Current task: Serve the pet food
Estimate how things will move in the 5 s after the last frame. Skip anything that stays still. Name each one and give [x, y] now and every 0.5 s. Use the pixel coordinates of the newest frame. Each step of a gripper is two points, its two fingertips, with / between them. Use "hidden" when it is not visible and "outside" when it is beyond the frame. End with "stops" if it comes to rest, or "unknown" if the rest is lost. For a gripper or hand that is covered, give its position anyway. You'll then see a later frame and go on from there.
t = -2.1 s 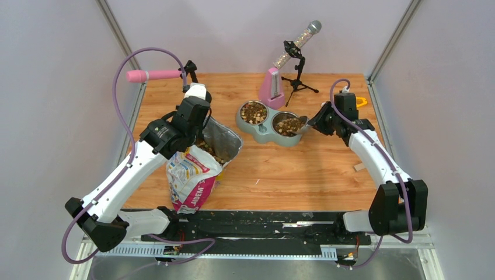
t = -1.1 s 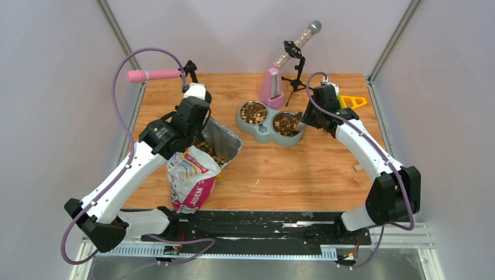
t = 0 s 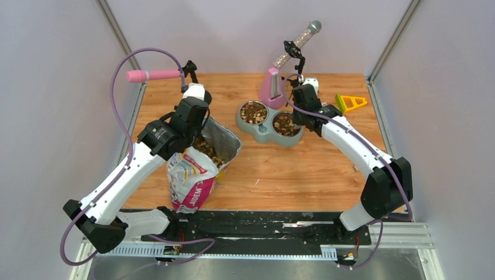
metal scoop: [295, 120] [294, 119] [292, 118] [292, 118] [292, 118] [287, 118] [276, 118] [266, 119] [250, 128] [229, 145] [215, 153]
robot's right gripper: [298, 117]/[303, 117] [298, 114]/[303, 114] [298, 112]/[303, 112] [296, 117]/[301, 117] [297, 115]/[303, 116] [299, 118]/[304, 118] [310, 118]/[314, 120] [295, 120]/[297, 122] [267, 125]/[269, 126] [230, 140]/[235, 139] [220, 150]/[225, 148]

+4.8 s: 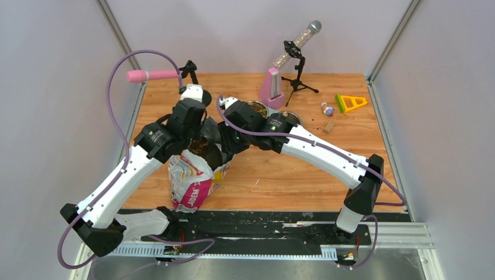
metal scoop: [217, 153] [213, 152] [220, 151] [225, 145] [229, 141] [234, 140] [238, 138] [255, 129] [280, 114] [304, 121] [310, 130]
robot's right gripper: [225, 148]/[230, 146] [218, 152]/[222, 150] [225, 150]/[228, 151] [243, 142]/[245, 143] [253, 137]/[255, 139] [261, 137]/[262, 139] [261, 139]/[261, 141] [272, 132]/[272, 134] [299, 121]/[299, 123] [319, 126]/[320, 129] [321, 135]/[322, 139]

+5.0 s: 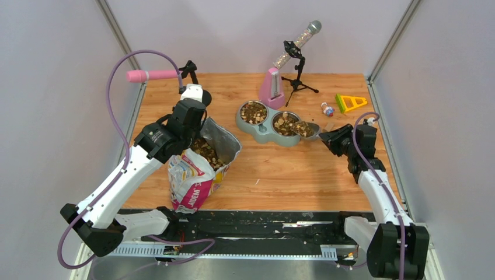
metal scoop: [311, 131] [308, 128] [304, 125] [300, 123] [299, 122] [301, 124] [298, 122] [296, 121] [298, 120] [299, 120] [295, 119]
robot's right gripper: [321, 134]/[322, 138] [319, 128]/[321, 131] [314, 127]/[317, 129] [308, 123]/[312, 125] [308, 119]/[312, 121] [310, 122]/[314, 124] [305, 119]/[309, 121] [300, 117]/[305, 118] [305, 118]/[310, 119] [304, 115]/[309, 116] [296, 113]/[301, 114]

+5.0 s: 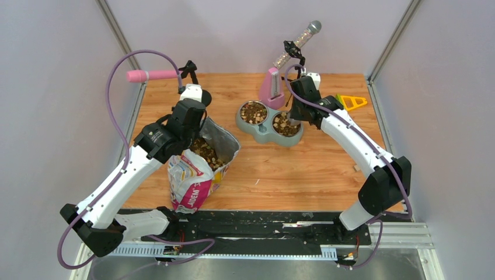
metal scoop: [295, 119] [299, 121] [297, 119] [298, 118] [301, 116] [317, 125] [323, 141] [334, 144] [338, 153] [338, 157] [339, 158]
robot's right gripper: [296, 113]/[301, 114] [301, 115]/[306, 116] [299, 115]/[304, 115] [300, 114]/[305, 115] [303, 114]/[308, 115] [327, 131]/[329, 134] [333, 151]/[333, 154] [341, 156]/[341, 159] [346, 156]/[345, 175] [356, 151]/[360, 173] [331, 134]/[343, 147]

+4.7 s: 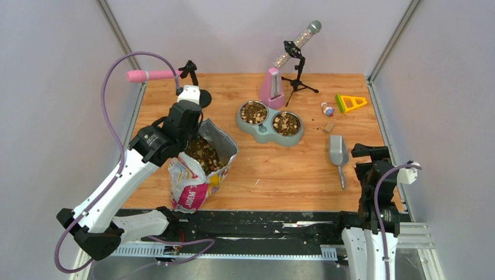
pet food bag: [201, 165] [201, 165] [201, 165] [202, 164] [211, 163] [228, 160] [232, 157] stops
robot's left gripper: [189, 125]/[189, 125] [190, 125]/[190, 125] [189, 125]/[189, 125] [189, 125]/[189, 125] [196, 128]/[196, 128] [214, 142]/[214, 142] [213, 141]/[213, 141] [211, 140]/[211, 140] [211, 139]/[211, 139] [213, 136]/[213, 136] [206, 113]/[232, 113]
robot's right gripper: [357, 145]/[364, 166] [311, 132]/[320, 142] [258, 126]/[271, 125] [227, 141]/[231, 140] [231, 133]/[232, 133] [235, 120]/[235, 119] [231, 124]/[237, 116] [248, 126]/[264, 109] [266, 161]/[278, 140] [246, 163]/[257, 148] [250, 153]/[251, 153]

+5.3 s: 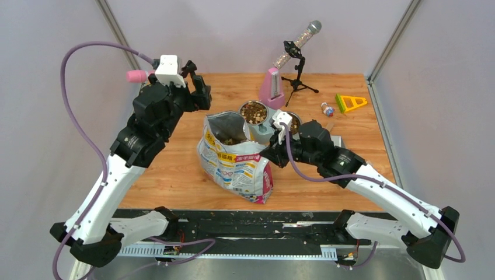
pet food bag: [235, 158] [248, 156] [251, 156] [251, 158] [256, 160] [260, 163] [258, 162] stops
robot's left gripper: [184, 86]/[212, 87] [194, 121]/[214, 130] [224, 119]/[231, 135] [232, 122]/[231, 130] [229, 139]/[229, 139] [224, 141]/[224, 141] [220, 138]/[220, 138] [219, 137]/[219, 137] [220, 106]/[216, 128] [205, 53]/[220, 77] [212, 61]/[226, 83]
robot's right gripper: [261, 152]/[261, 152] [278, 146]/[278, 146] [277, 147]/[277, 147] [277, 147]/[278, 147] [286, 147]/[286, 146] [299, 145]/[299, 144] [288, 147]/[298, 132] [273, 136]/[275, 128] [274, 140]/[274, 140] stops

